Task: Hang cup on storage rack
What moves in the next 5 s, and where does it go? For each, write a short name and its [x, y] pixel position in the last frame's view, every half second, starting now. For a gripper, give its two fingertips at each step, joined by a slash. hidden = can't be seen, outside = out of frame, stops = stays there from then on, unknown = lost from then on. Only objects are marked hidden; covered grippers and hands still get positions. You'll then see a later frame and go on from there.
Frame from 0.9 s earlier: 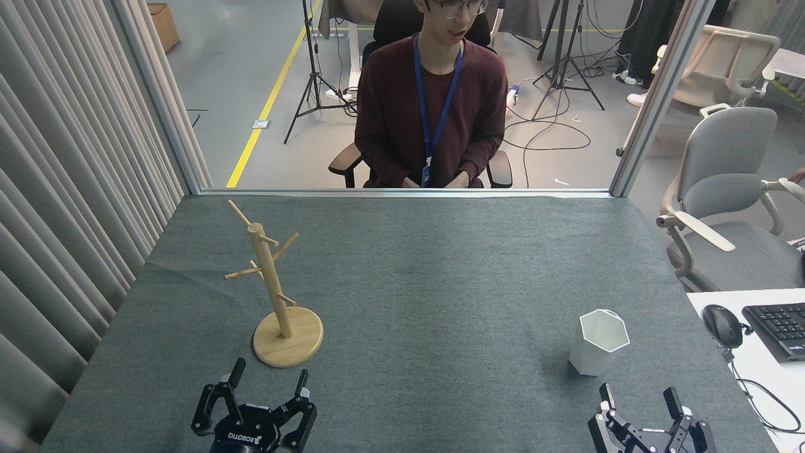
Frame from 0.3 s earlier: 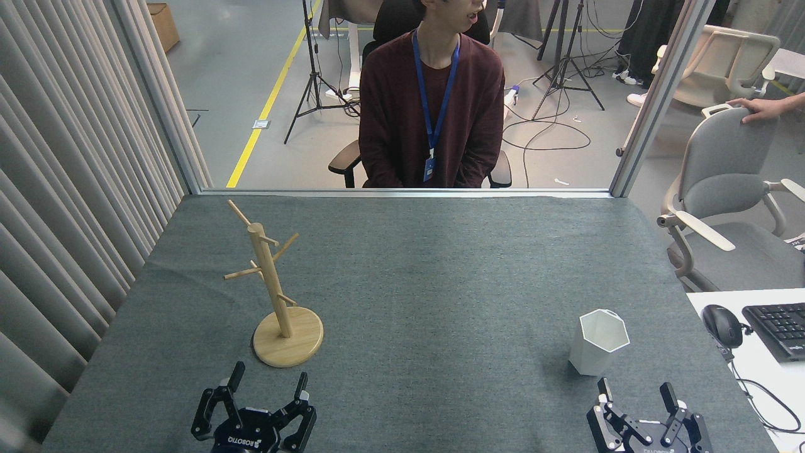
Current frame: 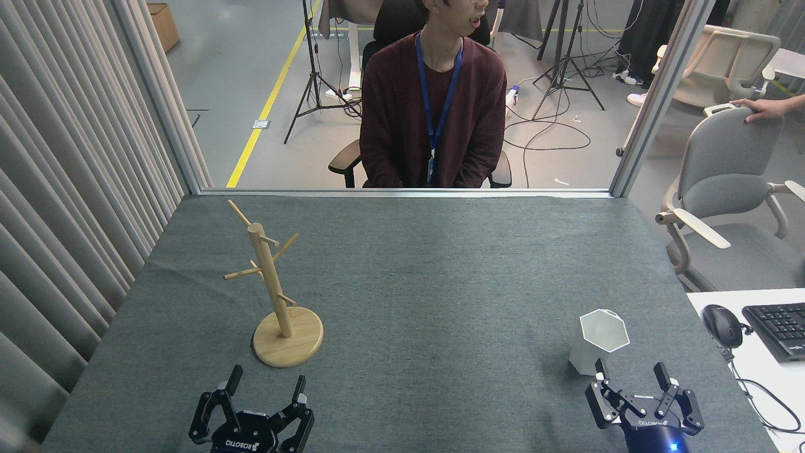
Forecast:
white hexagonal cup: [597, 342] [597, 342] [597, 342] [597, 342] [603, 340] [600, 305] [508, 301] [449, 313] [423, 328] [404, 341] [401, 342]
robot's left gripper: [242, 366]/[300, 374] [234, 367]/[292, 374] [230, 369]/[288, 375] [228, 369]/[286, 375] [227, 367]/[286, 374] [242, 350]/[298, 363] [328, 340]/[375, 366] [365, 347]/[411, 378] [371, 342]/[418, 374] [371, 335]/[419, 366] [383, 332]/[414, 353]
robot's right gripper: [654, 361]/[600, 359] [637, 349]/[586, 347] [631, 343]/[581, 341] [630, 339]/[581, 336] [624, 330]/[586, 327] [621, 291]/[584, 291] [525, 280]/[484, 287] [458, 305]/[416, 316] [436, 321]/[393, 333] [418, 331]/[375, 345] [421, 334]/[369, 351]

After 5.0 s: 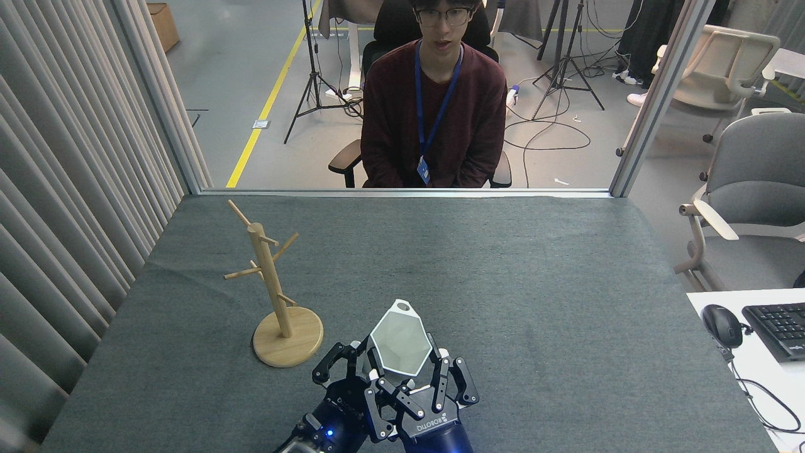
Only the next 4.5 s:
white hexagonal cup: [401, 342] [389, 339] [348, 331] [221, 302] [215, 305] [230, 304] [236, 303] [243, 306] stops
robot's left gripper: [383, 332]/[414, 353] [380, 329]/[412, 351] [340, 321]/[374, 336] [188, 293]/[228, 296] [194, 296]/[232, 304] [203, 297]/[238, 306] [211, 291]/[250, 301] [220, 289]/[272, 304] [225, 300]/[277, 315] [208, 318]/[262, 333]
robot's right gripper: [423, 334]/[368, 352] [436, 320]/[375, 340] [599, 346]/[548, 329] [634, 363]/[580, 349] [635, 363]/[582, 348] [636, 362]/[583, 347] [638, 363]/[584, 348] [640, 362]/[586, 347] [639, 357]/[586, 341] [640, 354]/[587, 339]

